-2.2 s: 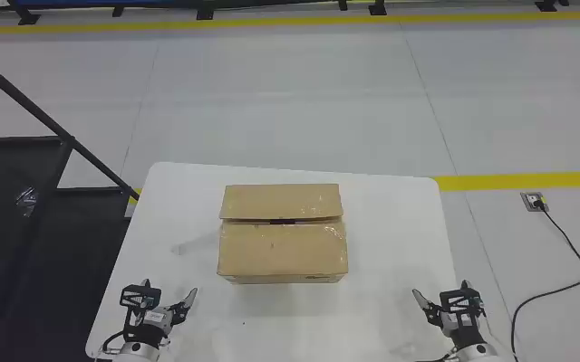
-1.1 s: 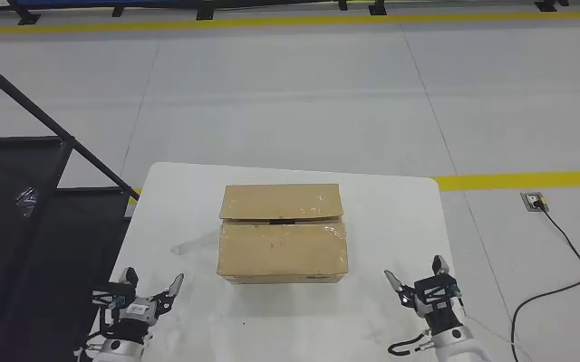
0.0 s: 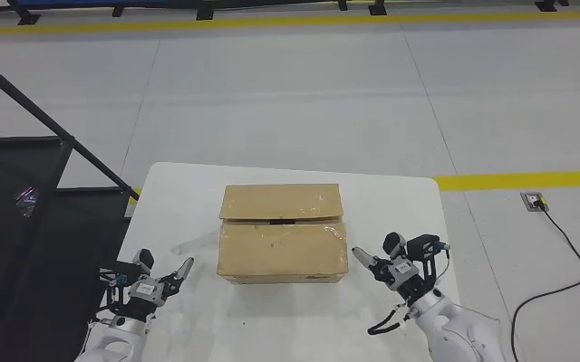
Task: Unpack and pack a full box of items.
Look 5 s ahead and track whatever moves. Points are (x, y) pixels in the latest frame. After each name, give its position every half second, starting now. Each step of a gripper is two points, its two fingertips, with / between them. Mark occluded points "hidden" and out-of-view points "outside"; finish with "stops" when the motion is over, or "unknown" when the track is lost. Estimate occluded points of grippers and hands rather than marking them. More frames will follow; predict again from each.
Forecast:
robot's left gripper: (142, 251)/(194, 260) (144, 250)/(195, 259) (158, 240)/(201, 250) (161, 238)/(204, 248) (162, 235)/(204, 250) (180, 245)/(220, 276) (193, 264)/(227, 303) stops
robot's right gripper: (352, 251)/(391, 237) (349, 244)/(385, 231) (340, 233)/(357, 225) (346, 237)/(342, 226) (362, 275)/(342, 246) (344, 323)/(338, 279) (335, 346)/(332, 287) (338, 329)/(334, 275) (318, 275)/(325, 250) (311, 231)/(324, 224) (302, 191)/(325, 185)

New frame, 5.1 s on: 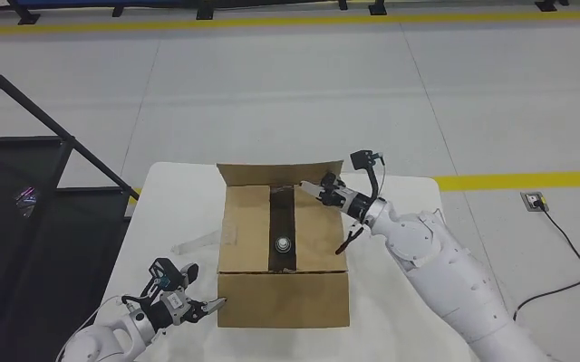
robot's left gripper: (193, 264)/(227, 302) (193, 264)/(227, 302) (196, 262)/(231, 299) (201, 264)/(236, 299) (193, 260)/(230, 295) (139, 252)/(182, 270) (140, 251)/(184, 269) (155, 254)/(199, 277) (183, 261)/(227, 296) (190, 247)/(242, 267) (156, 248)/(207, 249)
robot's right gripper: (300, 186)/(325, 180) (297, 184)/(319, 177) (302, 146)/(326, 156) (303, 148)/(327, 165) (310, 135)/(327, 153) (273, 180)/(290, 181) (267, 189)/(286, 190) (249, 213)/(272, 217) (241, 200)/(254, 205) (209, 205)/(228, 202) (203, 209)/(222, 202)

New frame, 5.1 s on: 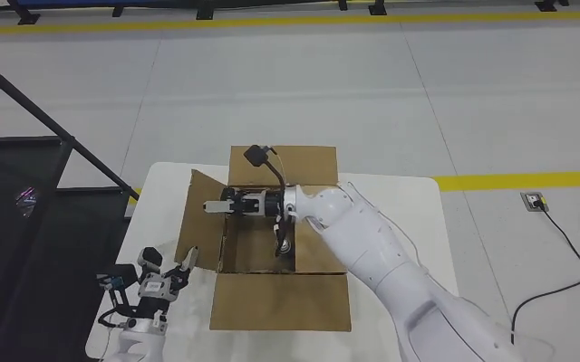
robot's left gripper: (148, 250)/(198, 248) (138, 262)/(185, 257) (134, 266)/(180, 262) (120, 257)/(164, 260) (156, 246)/(193, 277) (217, 246)/(253, 279) (225, 249)/(259, 279) (271, 248)/(299, 264) (297, 250)/(323, 258) (305, 240)/(330, 252) (335, 231)/(364, 242)
robot's right gripper: (206, 207)/(224, 199) (238, 205)/(245, 190) (278, 223)/(275, 197) (282, 226)/(281, 203) (303, 256)/(297, 213) (314, 273)/(310, 225) (317, 268)/(313, 222) (375, 257)/(366, 217) (390, 254)/(379, 217) (385, 253)/(374, 213) (458, 267)/(433, 212)

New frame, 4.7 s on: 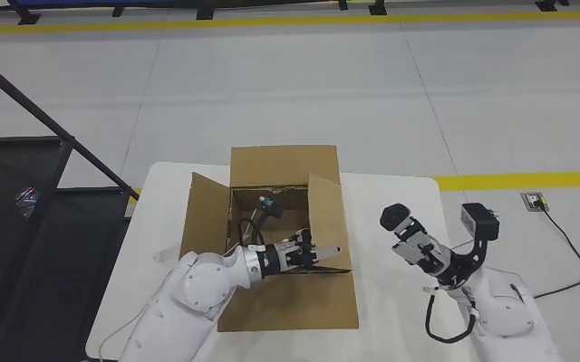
cardboard box: (285, 234) (285, 234) (285, 234) (283, 234) (274, 233) stops
small spray can: (285, 247) hidden (285, 247) hidden (275, 246) stops
robot's left gripper: (313, 237)/(340, 250) (348, 229)/(383, 241) (365, 235)/(406, 251) (361, 243)/(403, 260) (350, 246)/(390, 263) (340, 239)/(371, 259) (221, 205)/(225, 221) (143, 217)/(124, 224) (166, 222)/(153, 223) stops
robot's right gripper: (397, 250)/(386, 209) (470, 275)/(445, 218) (478, 275)/(451, 217) (469, 263)/(439, 209) (465, 250)/(432, 201) (468, 247)/(437, 197) (335, 239)/(360, 202) (283, 249)/(316, 211) (277, 260)/(311, 220) (278, 262)/(309, 227) (280, 256)/(297, 237)

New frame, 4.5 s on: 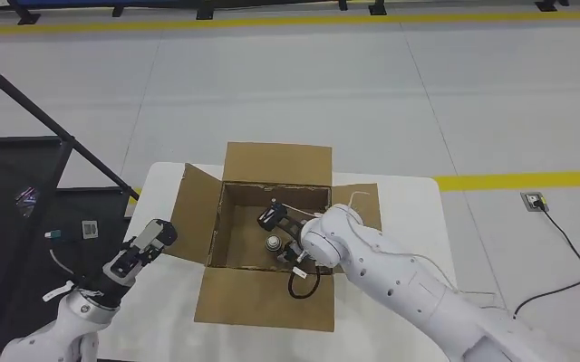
small white bottle: (291, 250) (291, 249) (305, 243) (372, 223) (424, 240) (419, 243) (413, 246) (409, 248) stops
robot's right gripper: (278, 262)/(309, 227) (280, 256)/(297, 237) (292, 242)/(299, 234) (384, 211)/(396, 208) (425, 238)/(437, 238) (417, 238)/(427, 239) (397, 240)/(437, 243) (401, 208)/(469, 214) (276, 227)/(322, 187) (253, 256)/(290, 219) (265, 250)/(282, 237)

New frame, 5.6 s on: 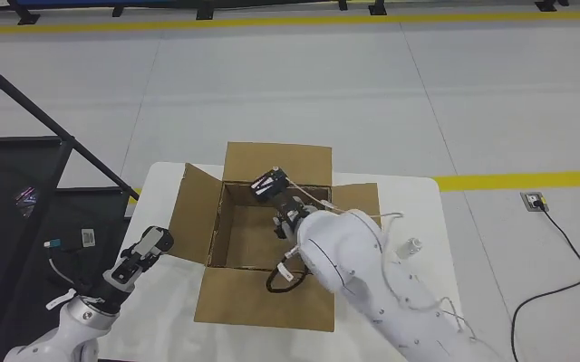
cardboard box: (274, 233) (274, 233) (274, 233) (274, 233) (274, 233) (274, 233) (274, 233) (274, 233) (273, 233) (268, 233) (261, 233)
small spray can: (289, 223) (390, 246) (399, 261) (409, 276) stops
robot's right gripper: (278, 218)/(291, 209) (378, 240)/(395, 237) (422, 287)/(438, 289) (412, 278)/(426, 279) (403, 272)/(421, 273) (398, 269)/(427, 272) (407, 249)/(472, 249) (375, 242)/(430, 240) (345, 227)/(388, 229) (328, 236)/(376, 232) (341, 230)/(392, 227)

